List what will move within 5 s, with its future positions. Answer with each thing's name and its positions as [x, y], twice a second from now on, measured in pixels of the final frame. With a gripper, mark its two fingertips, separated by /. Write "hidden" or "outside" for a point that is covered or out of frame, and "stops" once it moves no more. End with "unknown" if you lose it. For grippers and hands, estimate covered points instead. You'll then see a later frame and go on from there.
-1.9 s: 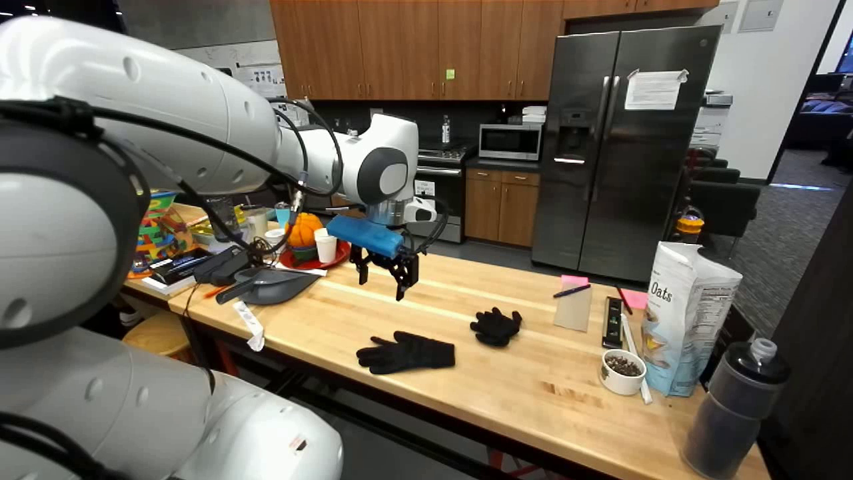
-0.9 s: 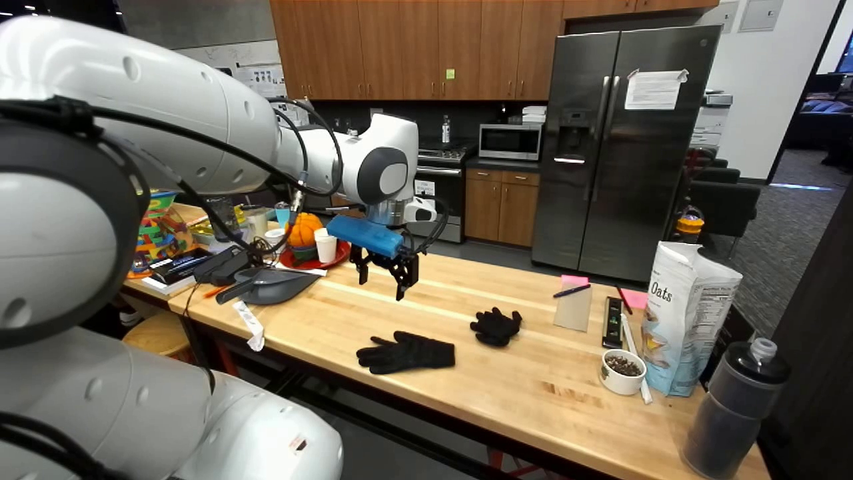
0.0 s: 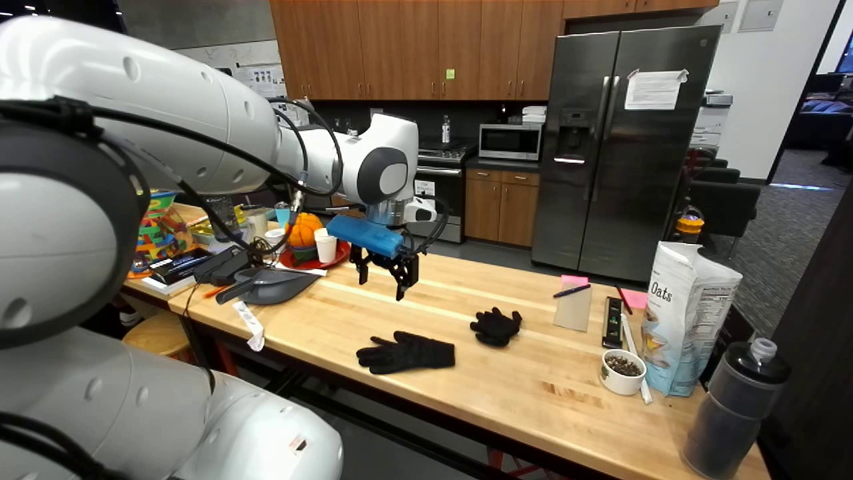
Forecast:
gripper: [400, 300]/[366, 285] [400, 300]/[366, 285] [408, 296]/[377, 280] [439, 297]/[416, 276] [449, 311]/[431, 288] [441, 326]/[428, 300] [447, 329]/[440, 300] [459, 336]/[453, 308] [474, 339]/[471, 310] [487, 341]/[487, 312] [501, 338]/[500, 309]

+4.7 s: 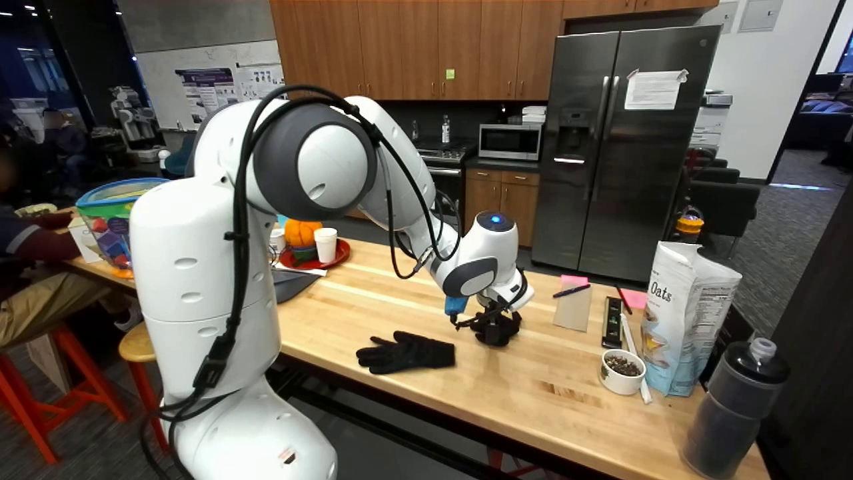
gripper: [492, 341]/[492, 312] [505, 334]/[503, 305] [503, 324]/[499, 296] [491, 315]/[487, 289] [475, 319]/[472, 295] [467, 324]/[459, 300] [460, 332]/[441, 310] [488, 338]/[461, 323] [497, 317]/[475, 305] [496, 328]/[473, 316] [494, 333]/[466, 323]

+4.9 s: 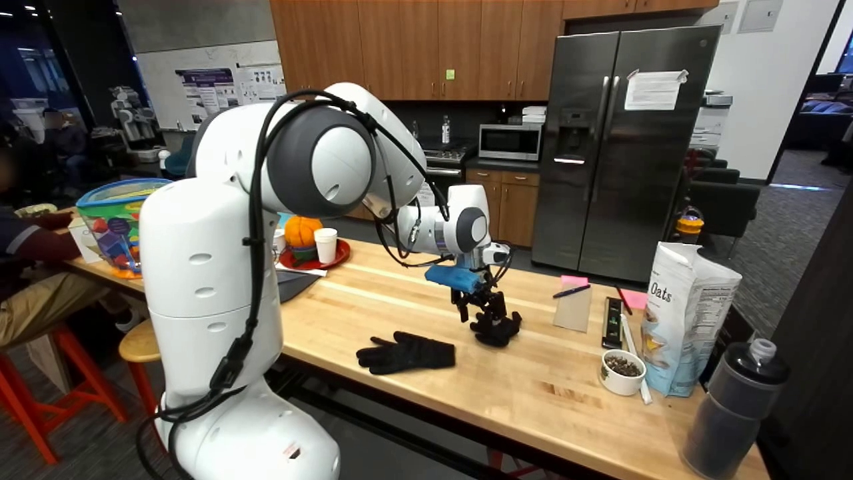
gripper: [495, 332]/[468, 322] [496, 336]/[464, 327] [504, 343]/[472, 333] [509, 343]/[478, 331] [514, 328]/[484, 317] [510, 319]/[480, 310] [502, 320]/[473, 312] [502, 330]/[476, 322] [494, 333]/[485, 330] [490, 332]/[489, 332] [485, 300]/[485, 299]

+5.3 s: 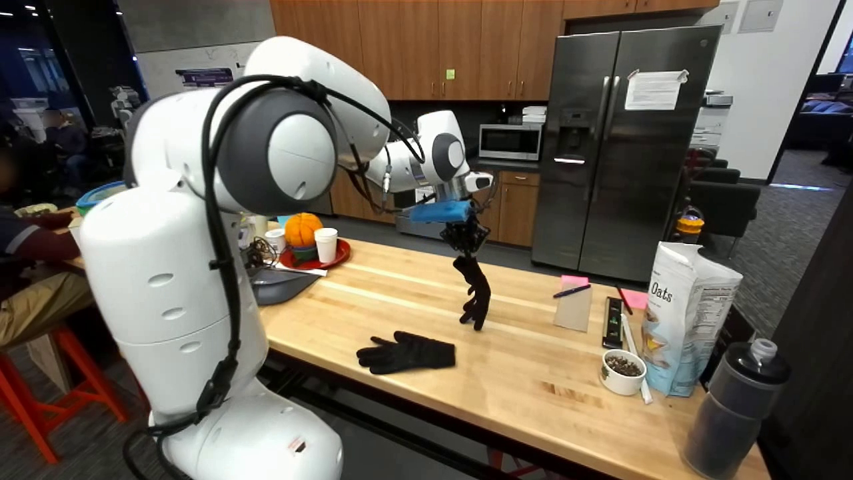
black knit glove: [475, 292] [457, 261] [417, 263] [394, 263] [367, 255] [396, 284] [414, 321] stops
gripper: [474, 266]/[474, 266] [453, 230]/[453, 231] [411, 234]/[411, 234] [390, 233]/[389, 233] [366, 219]/[366, 219] [394, 250]/[394, 249] [409, 324]/[409, 306] [428, 334]/[423, 306] [438, 314]/[424, 291] [436, 307]/[416, 291] [437, 308]/[412, 299]

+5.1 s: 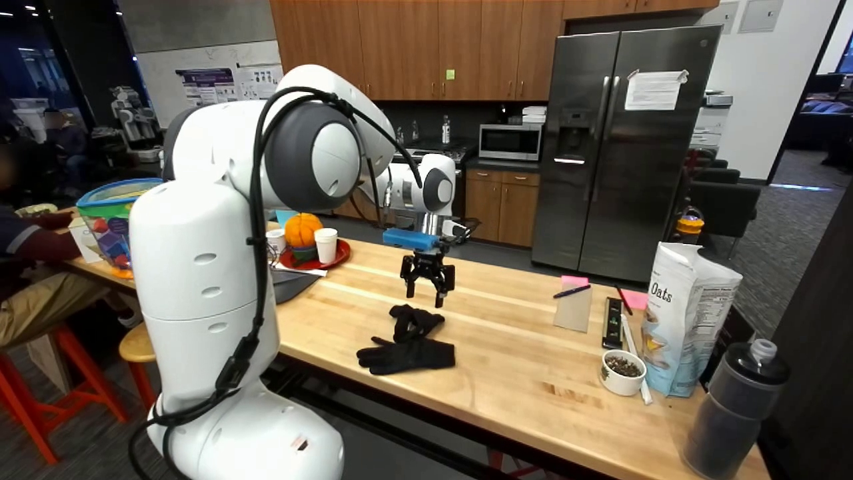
gripper: [439, 308]/[412, 299] [446, 308]/[417, 303] [436, 305]/[406, 302] [431, 309]/[400, 306] [434, 333]/[404, 325] [446, 339]/[416, 327] [449, 335]/[419, 323] [448, 333]/[418, 322] [449, 337]/[419, 326] [446, 328]/[416, 319] [447, 330]/[417, 322]

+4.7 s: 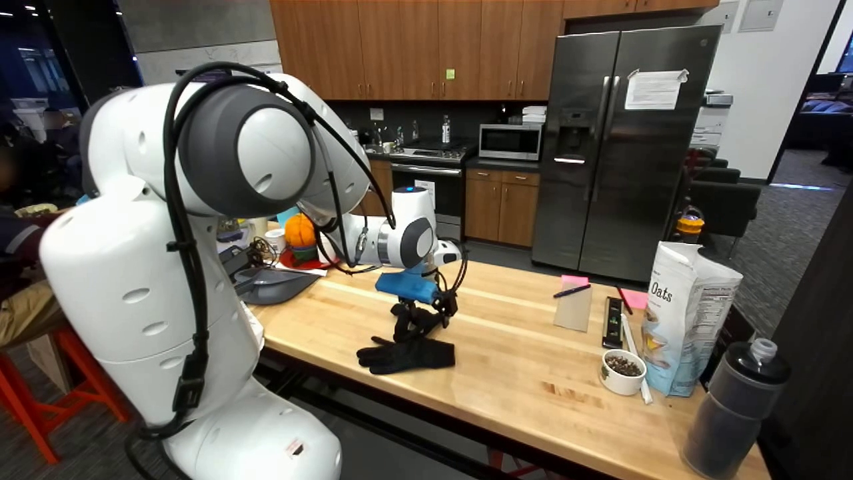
gripper: [446, 326]/[416, 318] [447, 332]/[417, 324] [444, 334]/[414, 326] [435, 343]/[414, 336] [429, 342]/[420, 339] [437, 338]/[416, 328] [438, 336]/[413, 324] [438, 338]/[414, 325] [440, 338]/[417, 326] [442, 335]/[420, 323] [443, 340]/[424, 330]

